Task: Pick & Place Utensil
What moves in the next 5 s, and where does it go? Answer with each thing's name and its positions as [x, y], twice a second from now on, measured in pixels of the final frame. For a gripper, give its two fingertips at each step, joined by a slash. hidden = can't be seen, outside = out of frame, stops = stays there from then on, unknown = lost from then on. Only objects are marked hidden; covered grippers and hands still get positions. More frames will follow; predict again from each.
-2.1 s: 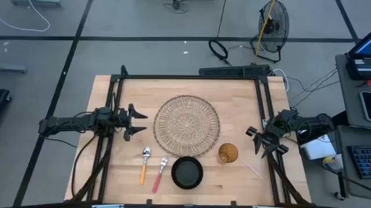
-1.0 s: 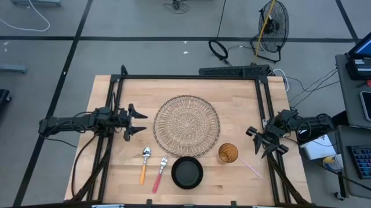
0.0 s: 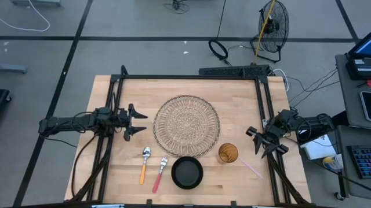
robot's left gripper: [148, 118]/[147, 128] [148, 118]/[147, 128] [148, 118]/[147, 128] [147, 116]/[146, 126] [147, 118]/[145, 127] [147, 112]/[147, 121] [146, 110]/[147, 118] [149, 120]/[147, 126] [157, 129]/[156, 135] [169, 139]/[168, 149] [178, 147]/[177, 155]
robot's right gripper: [262, 158]/[256, 154] [268, 155]/[263, 151] [274, 153]/[269, 149] [273, 149]/[267, 146] [249, 132]/[246, 127] [240, 122]/[239, 117] [232, 125]/[232, 119] [227, 125]/[226, 120] [237, 125]/[238, 119] [242, 131]/[243, 127] [242, 133]/[244, 129]

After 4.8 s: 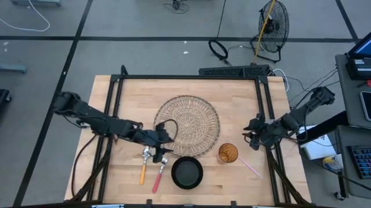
black bowl: [187, 173] [187, 173] [187, 173] [186, 172] [182, 169] [179, 163] [177, 152] [176, 142] [177, 132] [178, 122] [178, 122]
robot's left gripper: [174, 142]/[174, 151] [181, 151]/[180, 159] [180, 152]/[180, 160] [182, 154]/[182, 162] [181, 154]/[181, 157] [182, 153]/[182, 153] [182, 150]/[182, 150] [174, 111]/[174, 111] [175, 108]/[175, 108] [175, 111]/[175, 112] [172, 106]/[174, 113]
robot's right gripper: [243, 134]/[244, 129] [241, 132]/[243, 127] [236, 131]/[237, 126] [234, 124]/[236, 119] stops

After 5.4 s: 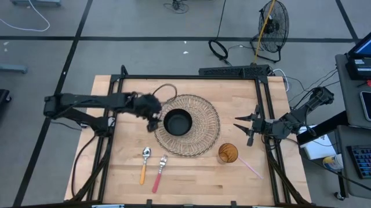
fork with pink handle: [159, 174] [159, 174] [159, 174] [159, 174] [159, 174] [161, 174] [163, 174] [164, 174] [165, 173] [166, 172] [171, 164]
robot's left gripper: [159, 113]/[161, 121] [147, 141]/[149, 149] [157, 160]/[154, 169] [161, 166]/[155, 172] [163, 170]/[156, 174] [165, 170]/[159, 173] [163, 169]/[162, 170] [167, 171]/[163, 175] [168, 171]/[165, 175] [167, 171]/[165, 172] [170, 167]/[169, 169]

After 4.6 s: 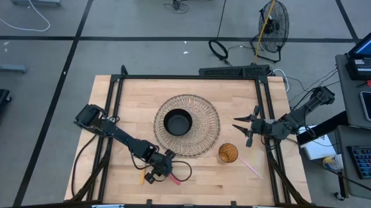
fork with pink handle: [166, 172] [172, 162] [178, 152] [185, 133] [184, 117] [175, 111] [175, 113] [174, 118] [170, 142] [168, 150] [175, 118]
robot's left gripper: [167, 170]/[166, 172] [171, 166]/[170, 168] [181, 157]/[180, 159] [189, 130]/[188, 132] [188, 116]/[188, 118] [177, 108]/[177, 110] [179, 112]/[179, 113] [178, 116]/[178, 118] [174, 141]/[173, 143] [173, 150]/[172, 152] [179, 116]/[179, 118]

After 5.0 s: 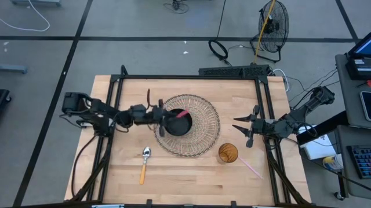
fork with pink handle: [175, 118] [176, 111] [177, 109] [182, 109] [183, 122] [183, 125] stops
robot's left gripper: [179, 116]/[179, 118] [179, 109]/[179, 111] [177, 106]/[178, 108] [178, 108]/[178, 110] [177, 107]/[178, 110] [177, 119]/[177, 122] [160, 140]/[159, 143] [149, 148]/[148, 152] [143, 160]/[142, 163] [147, 159]/[144, 161] [147, 161]/[144, 163]

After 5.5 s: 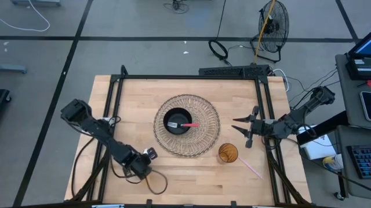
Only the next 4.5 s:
spoon with orange handle: [146, 165] [153, 162] [154, 164] [155, 165] [156, 163] [157, 159] [158, 159] [161, 157] [165, 143] [170, 124]
robot's left gripper: [149, 163]/[146, 165] [153, 161]/[152, 163] [160, 163]/[156, 170] [161, 164]/[158, 170] [158, 164]/[157, 166] [162, 161]/[161, 163] [165, 162]/[164, 164] [170, 161]/[169, 163] [174, 148]/[173, 150] [179, 120]/[179, 122]

